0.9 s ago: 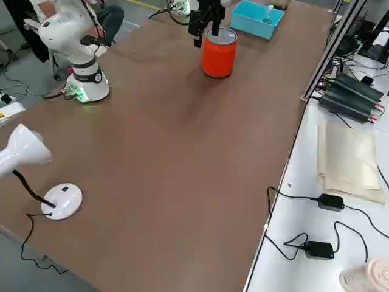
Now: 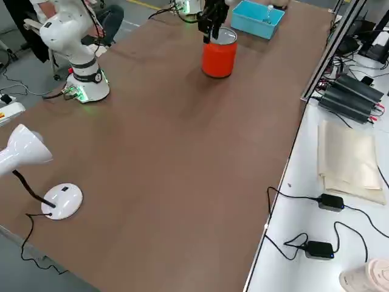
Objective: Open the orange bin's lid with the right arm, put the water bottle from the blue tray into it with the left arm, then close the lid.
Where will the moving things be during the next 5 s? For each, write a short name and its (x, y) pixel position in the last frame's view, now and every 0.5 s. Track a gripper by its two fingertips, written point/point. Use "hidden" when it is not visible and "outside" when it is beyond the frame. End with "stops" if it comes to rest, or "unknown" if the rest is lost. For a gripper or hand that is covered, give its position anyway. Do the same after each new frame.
clear water bottle: (268, 18) (268, 18) (268, 18) (268, 18) (269, 16) (270, 13) (267, 9) (261, 4) (252, 4) (239, 12) (228, 21)
left gripper: (207, 43)/(215, 38) (214, 32)/(219, 28) (221, 20)/(222, 18) (224, 28)/(226, 25) (227, 33)/(228, 31) (227, 37)/(228, 34) (227, 33)/(229, 30) (227, 24)/(229, 22) stops
right gripper: outside outside (267, 5)/(272, 2) (267, 11)/(272, 6) (268, 12)/(273, 7) (270, 7)/(275, 3) outside outside outside (238, 10)/(242, 5) (230, 16)/(235, 12)

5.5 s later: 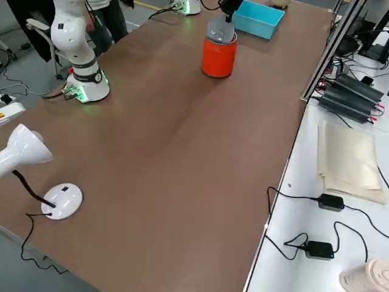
left gripper: (228, 23)/(230, 21) (225, 21)/(227, 20) (223, 20)/(225, 18) (223, 24)/(225, 22) (226, 33)/(228, 31) (227, 35)/(228, 33) (227, 37)/(228, 35) (227, 33)/(228, 31) (226, 27)/(228, 25) (215, 32)/(218, 30) (202, 40)/(206, 38)

